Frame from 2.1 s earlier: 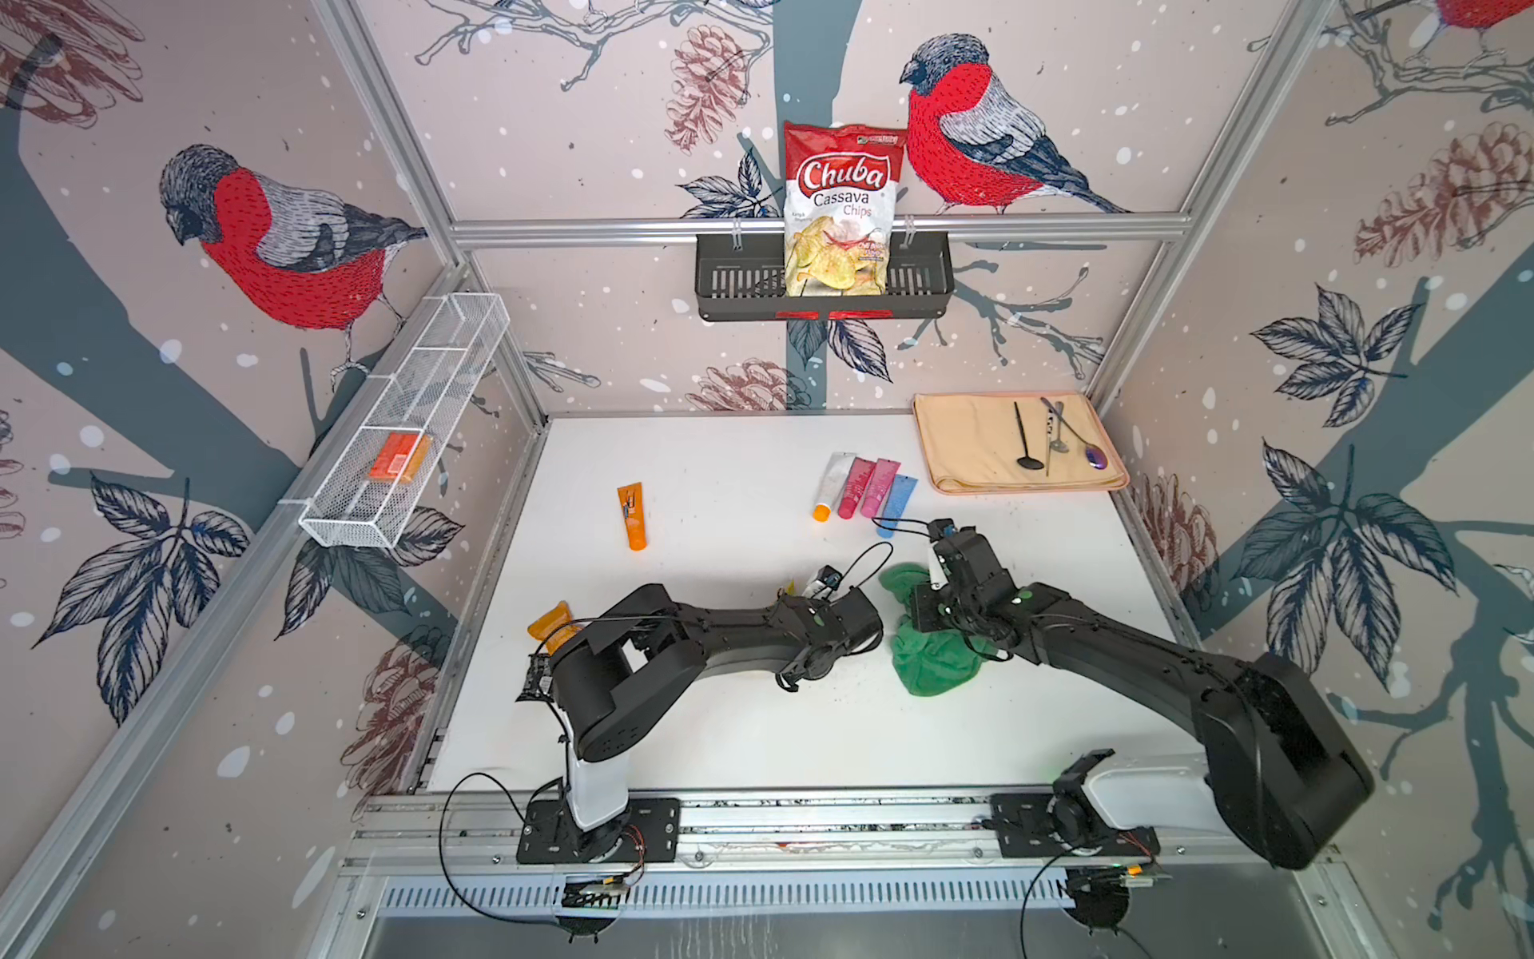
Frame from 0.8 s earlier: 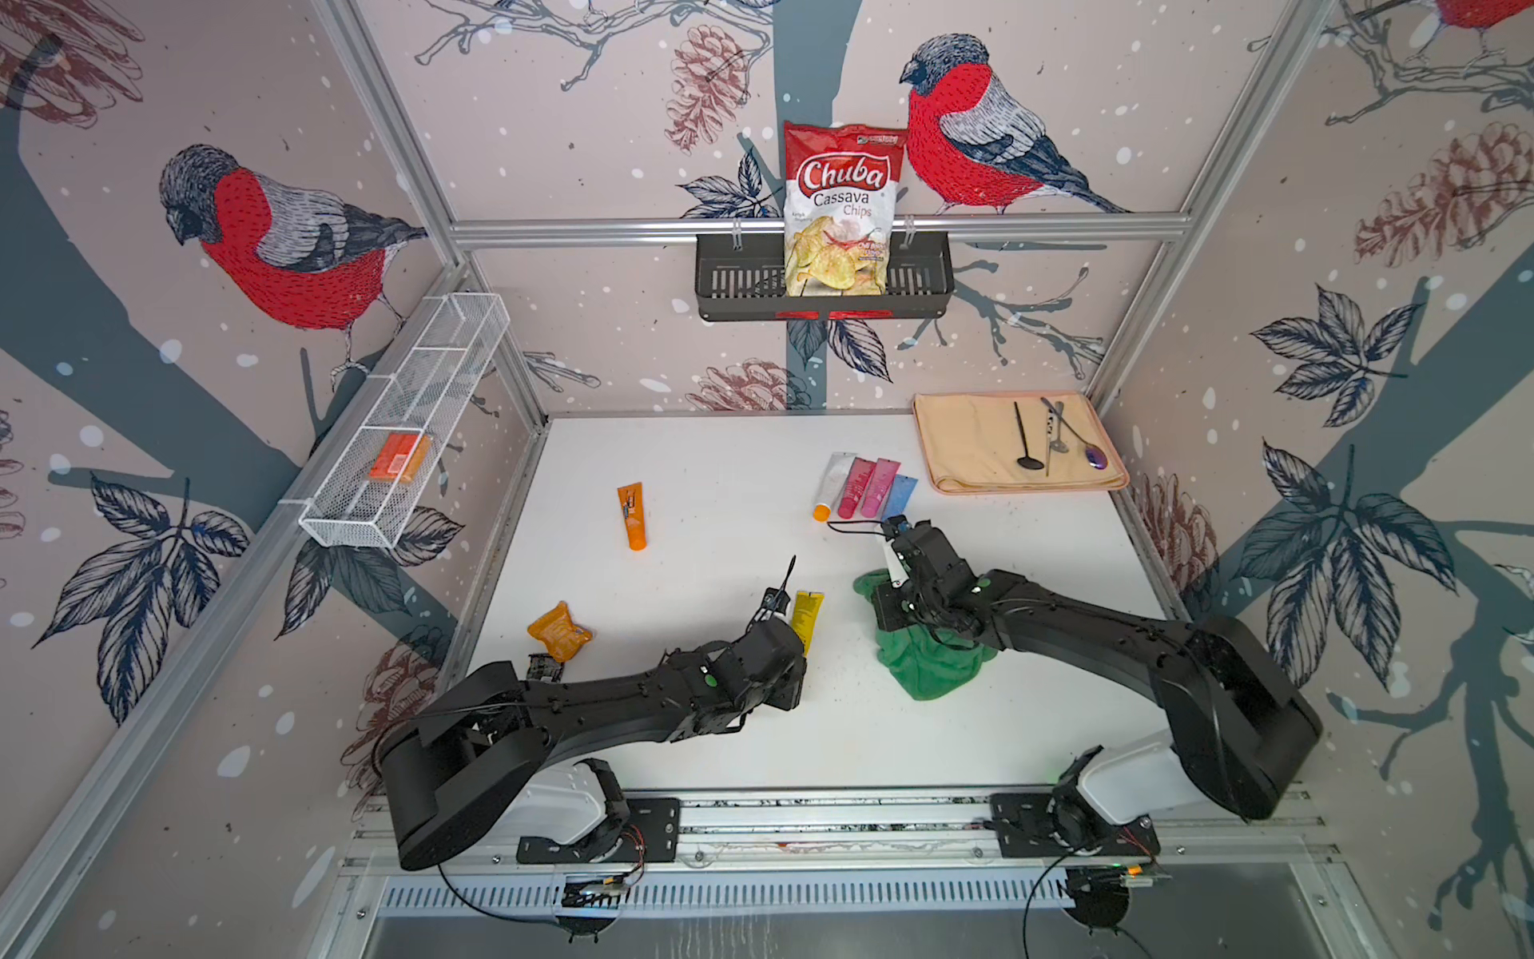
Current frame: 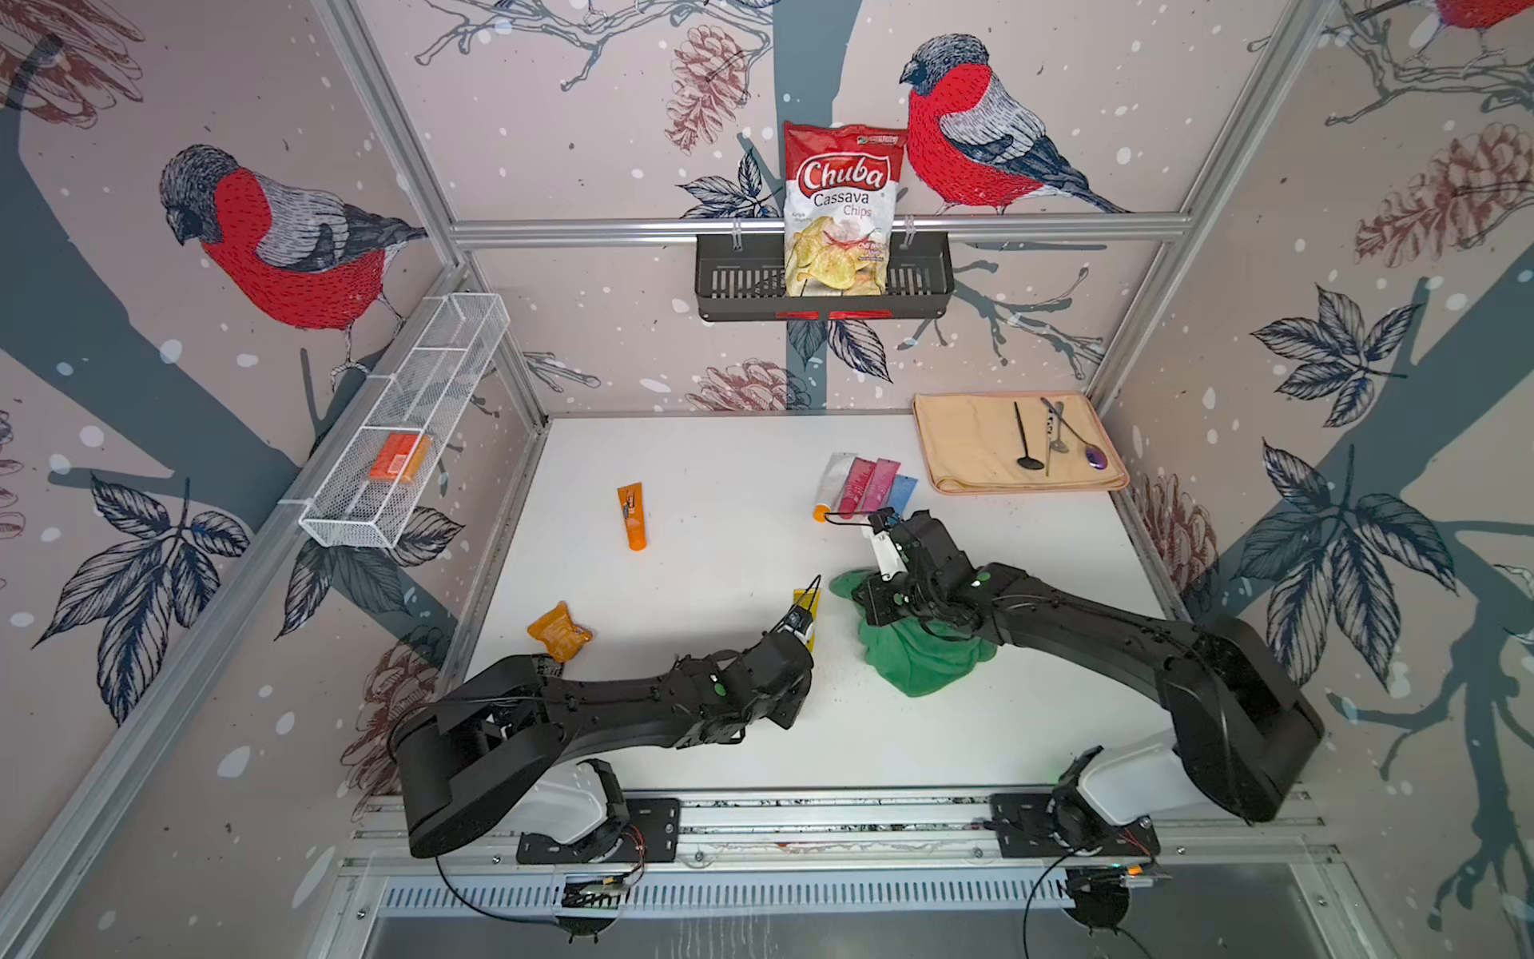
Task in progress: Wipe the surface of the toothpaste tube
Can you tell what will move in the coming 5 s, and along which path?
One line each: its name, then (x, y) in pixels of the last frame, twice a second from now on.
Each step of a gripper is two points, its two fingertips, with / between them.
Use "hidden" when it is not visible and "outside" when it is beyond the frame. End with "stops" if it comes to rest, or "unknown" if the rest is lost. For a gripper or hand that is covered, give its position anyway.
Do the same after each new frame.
green cloth: (916, 638) (915, 638) (910, 642) (904, 645) (885, 644) (907, 643) (901, 648) (905, 644) (890, 648) stops
robot's right gripper: (854, 595)/(855, 595) (857, 596)/(858, 596) (859, 596)/(860, 596) (833, 625)/(834, 624) (821, 632)/(823, 632) (849, 623)/(851, 623) (831, 641)/(833, 640) (863, 611)/(865, 611) (817, 636)/(819, 636) (857, 608)/(858, 608) (818, 633)/(819, 633)

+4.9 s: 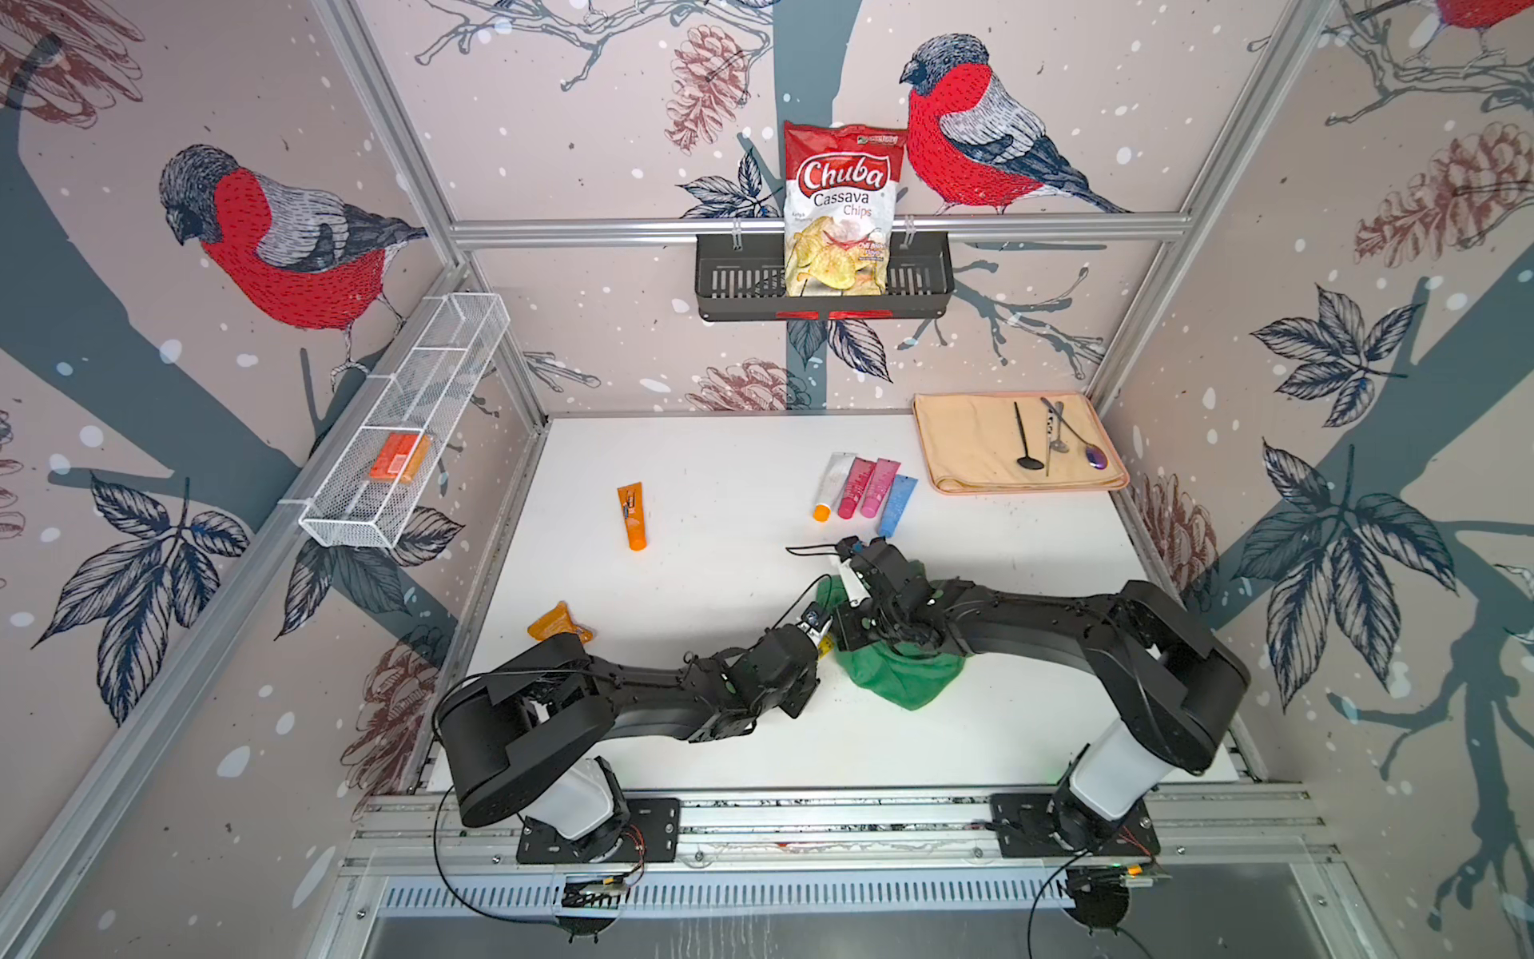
yellow tube: (829, 633) hidden (834, 628) (829, 611) (789, 496) (795, 492) (801, 488) stops
green cloth: (892, 650) (885, 647) (913, 643) (925, 643) stops
robot's left gripper: (799, 655)/(811, 664) (795, 655)/(807, 664) (797, 653)/(809, 662) (795, 638)/(807, 646) (766, 532)/(780, 535) (769, 486)/(781, 487) (790, 500)/(809, 503) (723, 477)/(767, 480) (626, 531)/(670, 521) (611, 532)/(646, 521) (625, 534)/(652, 526)
robot's right gripper: (826, 627)/(828, 626) (816, 638)/(817, 638) (876, 606)/(878, 605) (900, 605)/(902, 605) (895, 607)/(897, 607) (888, 604)/(890, 604) (884, 602)/(886, 602) stops

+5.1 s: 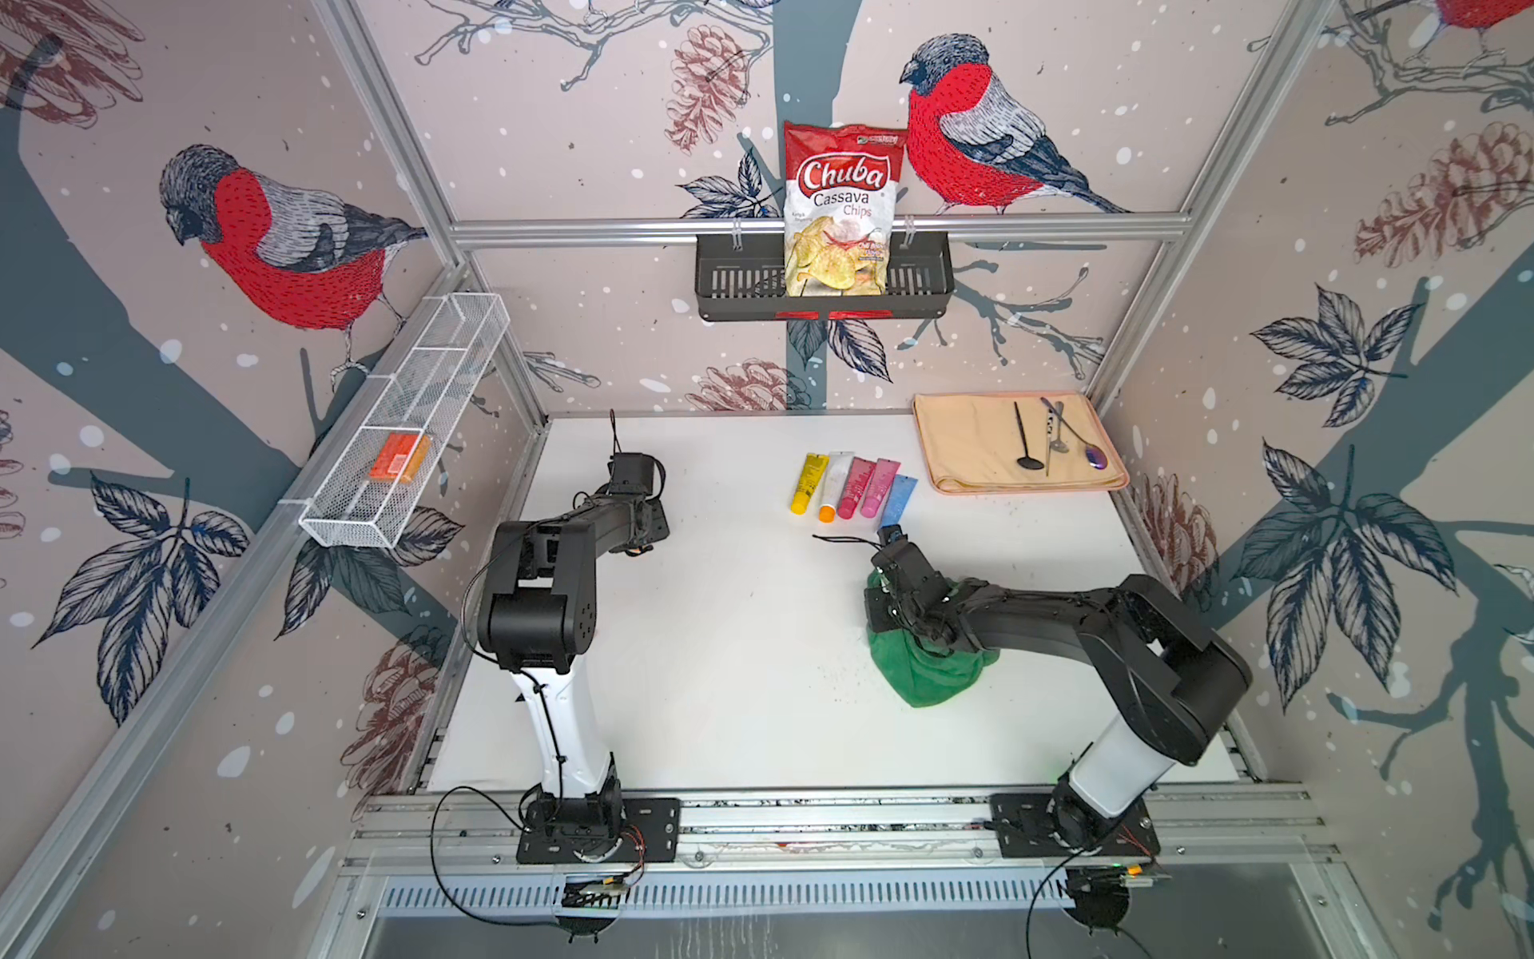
orange tube: (633, 515) hidden (803, 597) hidden hidden (827, 635) hidden (827, 640) hidden (825, 634) (827, 637)
green cloth: (928, 643) (925, 643) (932, 621) (912, 633) (908, 635) (905, 636) (887, 642) (891, 640) (883, 642) (901, 636) (889, 639)
robot's left gripper: (627, 535)/(650, 528) (669, 545)/(681, 544) (776, 623)/(788, 629) (798, 662)/(809, 670) stops
robot's right gripper: (874, 601)/(876, 601) (884, 602)/(886, 602) (899, 569)/(900, 569) (844, 615)/(846, 615) (814, 633)/(816, 632) (850, 616)/(852, 616) (821, 638)/(822, 638) (846, 624)/(848, 624) (813, 635)/(815, 635) (856, 601)/(857, 601) (829, 628)/(830, 628)

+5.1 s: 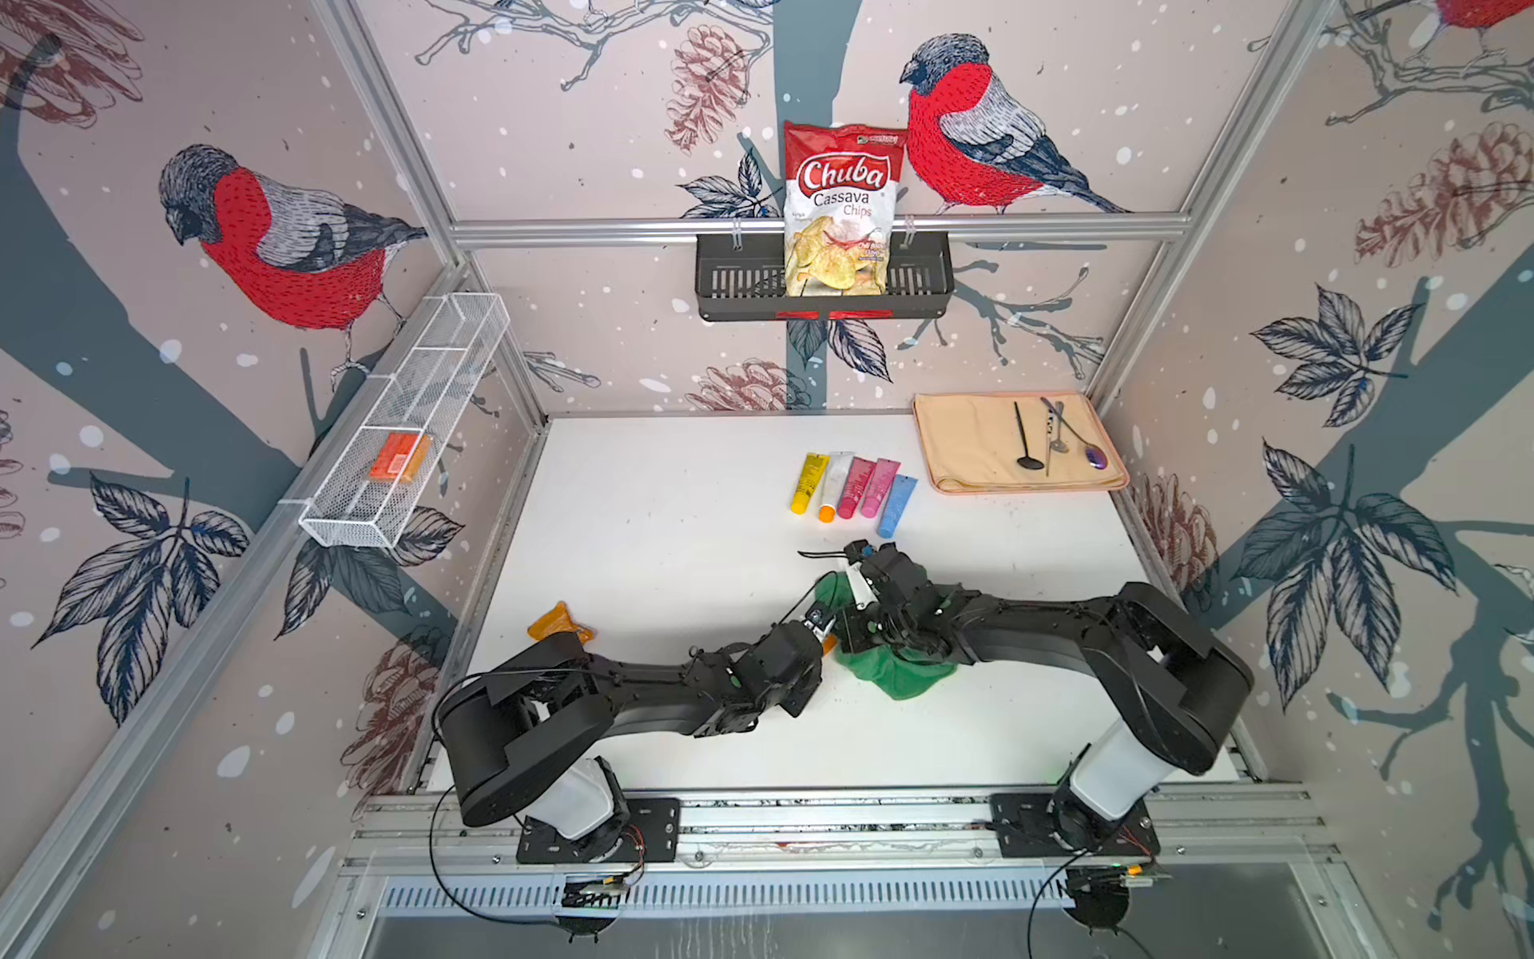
green cloth: (887, 640) (923, 633) (928, 630) (918, 628) (904, 630) (882, 633) (889, 623) (906, 623) (913, 624) (905, 627) (919, 623)
robot's left gripper: (799, 656)/(810, 664) (798, 658)/(808, 667) (784, 624)/(822, 649) (775, 661)/(800, 677) (794, 663)/(814, 677) (802, 666)/(812, 674) (809, 659)/(815, 664) (791, 655)/(823, 678) (817, 651)/(846, 675) (837, 660)/(846, 667) (843, 647)/(847, 649)
robot's right gripper: (828, 630)/(830, 629) (887, 609)/(889, 609) (884, 595)/(908, 592) (888, 634)/(912, 630) (852, 613)/(853, 613) (814, 634)/(816, 634) (847, 613)/(850, 613) (870, 609)/(873, 609) (908, 601)/(910, 601) (869, 638)/(871, 637) (863, 631)/(866, 631)

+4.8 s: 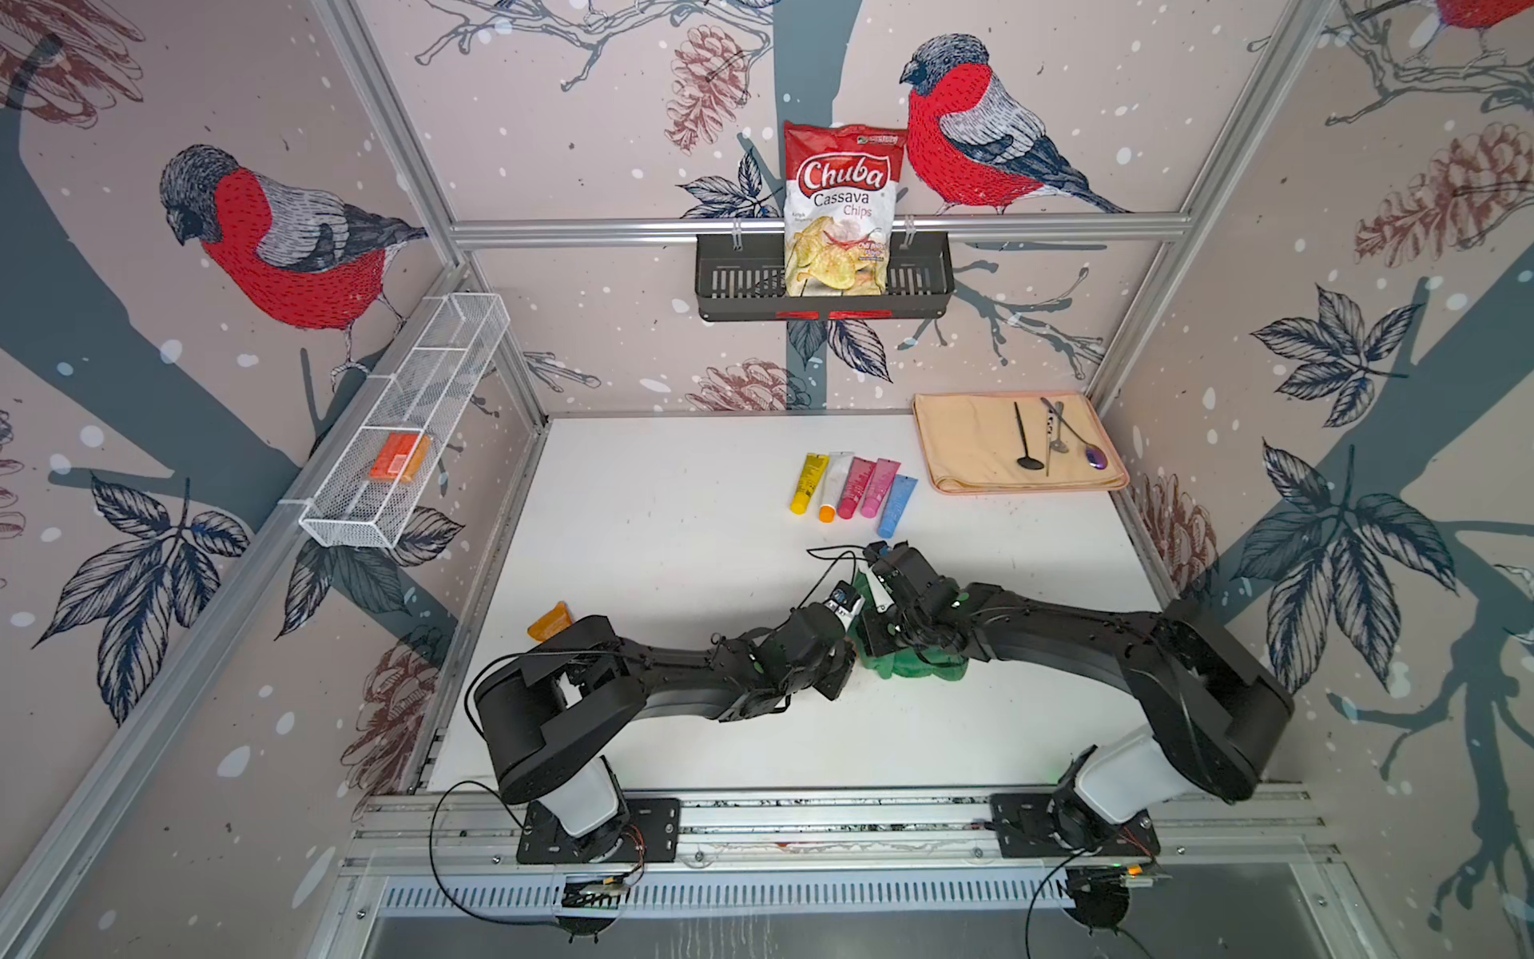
orange tube: hidden (916, 599) (914, 600) (912, 601) (911, 602) (911, 602) (899, 602) (815, 586) (791, 596) (800, 609) (797, 609)
green cloth: (904, 628) (943, 616) (968, 599) (984, 578) (996, 561) (992, 561) (990, 561) (988, 563) (986, 565) (981, 567) (964, 571)
robot's left gripper: (845, 649)/(849, 651) (839, 660)/(843, 663) (868, 597)/(902, 623) (889, 575)/(917, 596) (882, 578)/(906, 592) (894, 598)/(914, 612) (895, 608)/(901, 612) (789, 596)/(792, 598) (781, 613)/(796, 624) (794, 598)/(828, 612) (766, 640)/(799, 651)
robot's right gripper: (859, 633)/(862, 633) (912, 598)/(914, 598) (953, 564)/(955, 564) (1025, 516)/(1028, 517) (1006, 535)/(1008, 535) (999, 534)/(1002, 535) (998, 535)/(1001, 536) (992, 540)/(995, 541) (989, 541)/(991, 541) (985, 542)/(987, 543) (955, 549)/(958, 549)

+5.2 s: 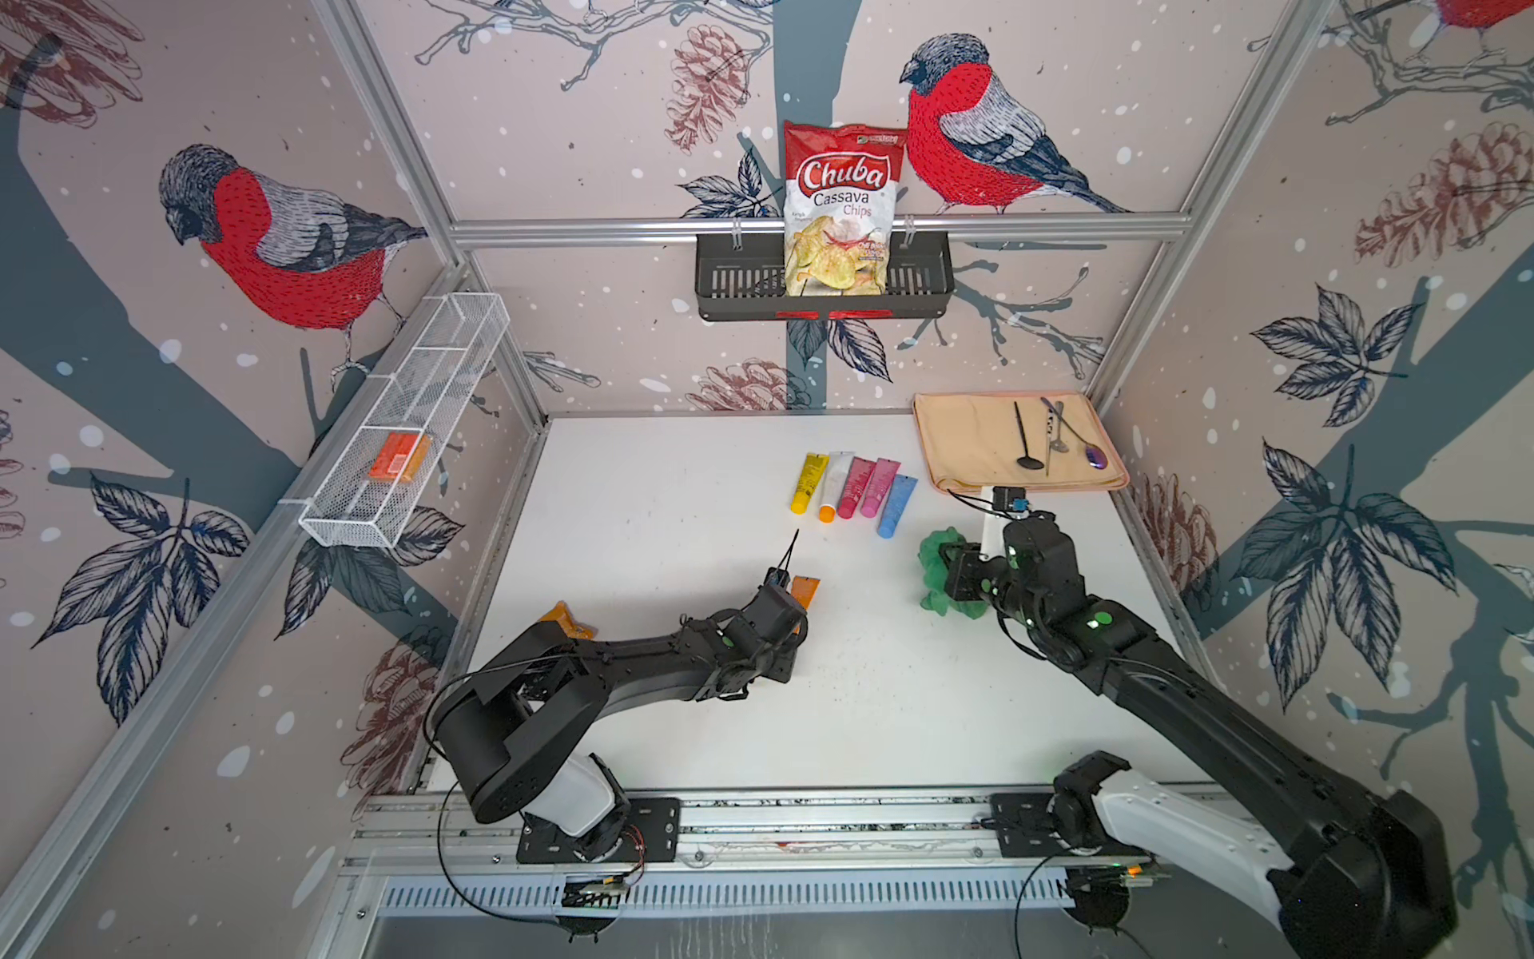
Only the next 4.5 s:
orange tube: (796, 609) (818, 630) (823, 640) (817, 643) (813, 645) (813, 647) (812, 646) (811, 644) hidden (808, 640)
green cloth: (954, 573) (915, 585) (891, 598) (878, 611) (868, 621) (869, 624) (869, 624) (866, 620) stops
robot's left gripper: (764, 642)/(790, 650) (799, 660)/(812, 668) (785, 658)/(807, 673) (786, 674)/(796, 680) (788, 669)/(799, 676) stops
robot's right gripper: (942, 549)/(944, 549) (902, 555)/(904, 555) (839, 606)/(841, 605) (806, 638)/(808, 638) (819, 634)/(820, 633) (825, 637)/(827, 636) (817, 646)/(818, 645) (826, 614)/(828, 614) (803, 633)/(804, 632) (839, 599)/(841, 599)

